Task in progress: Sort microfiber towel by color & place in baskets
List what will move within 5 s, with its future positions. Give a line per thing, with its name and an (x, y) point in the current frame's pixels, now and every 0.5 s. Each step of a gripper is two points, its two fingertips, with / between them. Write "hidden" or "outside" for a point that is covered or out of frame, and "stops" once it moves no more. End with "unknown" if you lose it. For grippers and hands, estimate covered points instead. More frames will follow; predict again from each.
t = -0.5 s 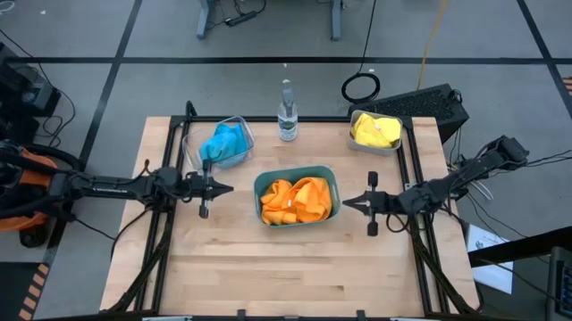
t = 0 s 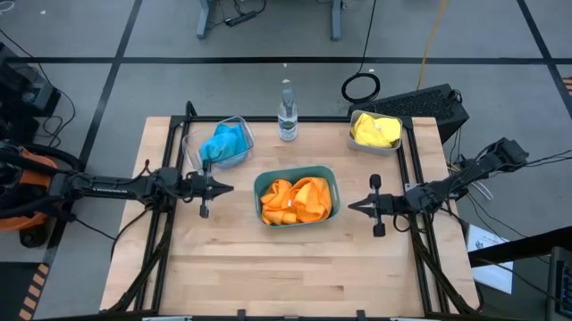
robot's right gripper: (347, 207)/(347, 207) (350, 206)/(350, 206) (356, 205)/(356, 205) (362, 200)/(362, 200) (363, 198)/(363, 198) (359, 193)/(359, 193) (359, 186)/(359, 186) (358, 184)/(358, 184) (358, 184)/(358, 184) (358, 192)/(358, 192) (358, 192)/(358, 192)

